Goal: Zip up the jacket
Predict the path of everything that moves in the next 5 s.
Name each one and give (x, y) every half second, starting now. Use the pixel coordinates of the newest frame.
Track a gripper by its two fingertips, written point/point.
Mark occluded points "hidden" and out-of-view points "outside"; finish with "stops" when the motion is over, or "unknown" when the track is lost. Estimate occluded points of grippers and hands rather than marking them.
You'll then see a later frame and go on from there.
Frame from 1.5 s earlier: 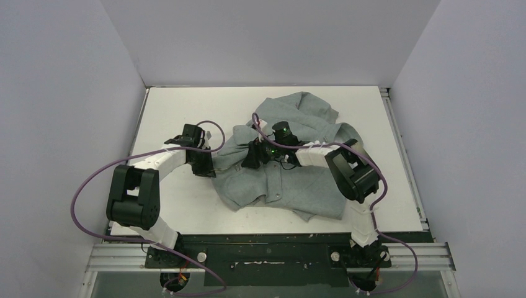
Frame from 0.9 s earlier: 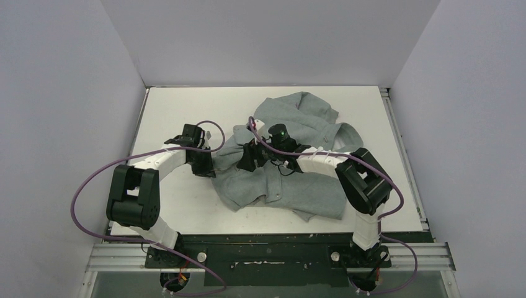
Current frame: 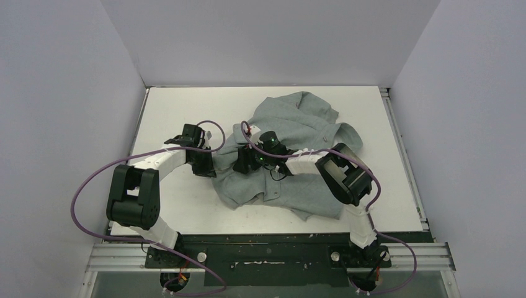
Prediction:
robot's left gripper: (215, 176)/(215, 176) (215, 175)/(215, 175) (215, 177)/(215, 177) (215, 173)/(215, 173) (217, 157)/(217, 157) (218, 161)/(218, 161) (218, 161)/(218, 161) (218, 161)/(218, 161) (218, 161)/(218, 161) (218, 161)/(218, 161) (222, 134)/(222, 134)
robot's right gripper: (233, 167)/(241, 162) (231, 166)/(238, 161) (234, 164)/(234, 164) (236, 164)/(236, 164) (237, 162)/(238, 161) (233, 159)/(234, 158) (236, 166)/(241, 162) (234, 164)/(238, 160) (232, 162)/(235, 159) (236, 162)/(236, 162) (241, 141)/(241, 141)

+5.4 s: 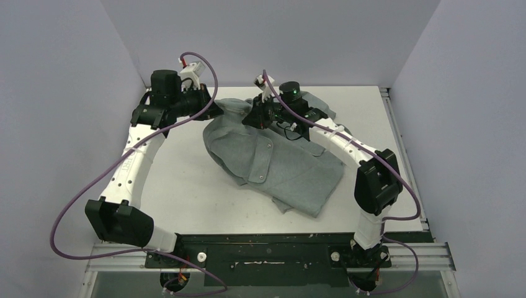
grey jacket: (279, 149) (281, 150) (281, 150) (281, 150) (281, 150) (281, 151) (280, 150) (279, 150) (278, 150) (272, 150) (266, 149)
robot's left gripper: (222, 111)/(223, 111) (226, 117)/(226, 117) (229, 115)/(229, 115) (229, 117)/(229, 117) (229, 117)/(229, 117) (229, 119)/(229, 119) (229, 119)/(229, 119) (229, 118)/(229, 118) (226, 107)/(226, 107) (211, 103)/(211, 103) (192, 100)/(192, 100)
robot's right gripper: (242, 123)/(242, 123) (253, 129)/(253, 129) (252, 128)/(252, 127) (248, 130)/(249, 129) (248, 130)/(249, 129) (250, 131)/(250, 131) (253, 128)/(253, 128) (255, 126)/(255, 126) (262, 129)/(262, 129) (279, 135)/(279, 135) (295, 134)/(295, 134)

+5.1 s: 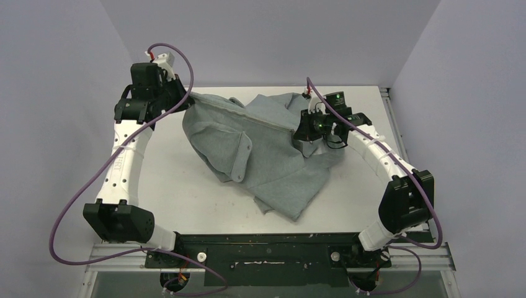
grey jacket: (265, 149) (264, 149) (251, 148) (236, 146) (246, 149) (258, 154) (259, 156) (250, 156) (242, 156) (235, 156) (236, 156)
robot's left gripper: (192, 101)/(192, 101) (191, 102)/(191, 102) (189, 92)/(189, 92) (183, 73)/(183, 73) (234, 56)/(234, 56) (201, 132)/(201, 132) (187, 122)/(187, 122) (172, 120)/(172, 120) (168, 116)/(168, 116) (162, 123)/(162, 123) (166, 129)/(166, 129)
robot's right gripper: (295, 137)/(296, 137) (296, 140)/(296, 140) (258, 133)/(258, 133) (261, 127)/(261, 127) (317, 69)/(317, 69) (281, 172)/(281, 172) (260, 153)/(260, 153) (272, 138)/(272, 138) (255, 141)/(255, 141) (288, 138)/(298, 137) (280, 127)/(289, 125)

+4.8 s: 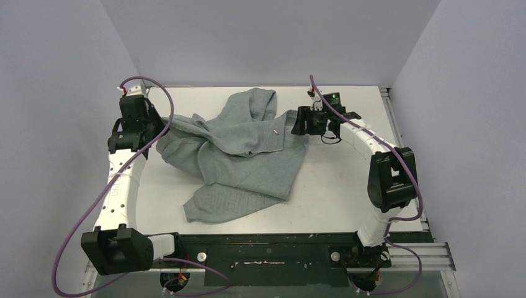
grey jacket: (236, 156) (236, 156) (239, 150) (241, 147) (241, 147) (240, 150) (240, 152) (246, 161) (251, 168) stops
robot's left gripper: (164, 126)/(164, 126) (166, 129)/(166, 129) (165, 131)/(165, 131) (169, 132)/(169, 132) (170, 133)/(170, 133) (172, 134)/(172, 134) (172, 134)/(172, 134) (170, 132)/(170, 132) (175, 138)/(175, 137) stops
robot's right gripper: (291, 132)/(302, 131) (278, 129)/(285, 128) (279, 110)/(279, 110) (289, 95)/(289, 95) (290, 102)/(299, 99) (282, 112)/(289, 103) (289, 126)/(289, 126) (316, 152)/(316, 152) (318, 158)/(327, 160) (309, 141)/(320, 141) (304, 146)/(310, 147)

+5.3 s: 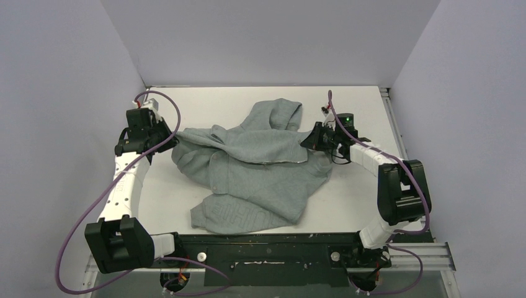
robot's left gripper: (177, 141)/(177, 141) (177, 141)/(177, 140) (176, 141)/(176, 141) (177, 141)/(177, 141) (178, 141)/(178, 141) (178, 141)/(178, 141) (178, 141)/(178, 141) (176, 141)/(176, 141) (175, 141)/(175, 141) (177, 149)/(177, 149) (181, 165)/(181, 165)
robot's right gripper: (301, 144)/(301, 144) (301, 117)/(301, 117) (296, 120)/(297, 120) (301, 130)/(308, 129) (302, 145)/(309, 144) (304, 154)/(308, 153) (304, 155)/(308, 154) (314, 157)/(314, 157) (316, 177)/(317, 177) (318, 170)/(325, 171) (287, 151)/(293, 149)

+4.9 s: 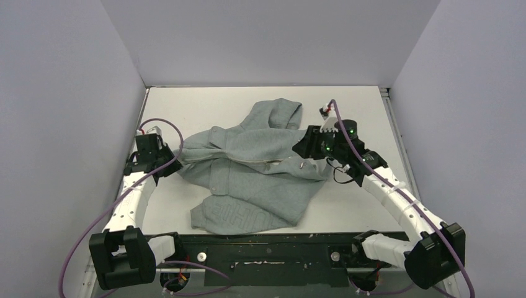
grey jacket: (252, 168) (252, 168) (252, 168) (252, 168) (252, 168) (252, 167) (251, 167) (249, 167) (228, 167) stops
robot's left gripper: (181, 165)/(181, 165) (181, 164)/(181, 164) (180, 163)/(180, 163) (180, 162)/(180, 162) (180, 162)/(180, 162) (175, 143)/(175, 143) (174, 136)/(174, 135) (172, 136)/(172, 135) (155, 125)/(155, 125) (155, 127)/(155, 127) (153, 151)/(153, 151)
robot's right gripper: (294, 149)/(300, 148) (271, 162)/(277, 160) (267, 169)/(274, 164) (264, 166)/(267, 162) (264, 167)/(265, 166) (271, 151)/(273, 149) (281, 147)/(283, 145) (282, 149)/(284, 148) (301, 152)/(301, 152) (265, 151)/(267, 150) (249, 159)/(252, 159)

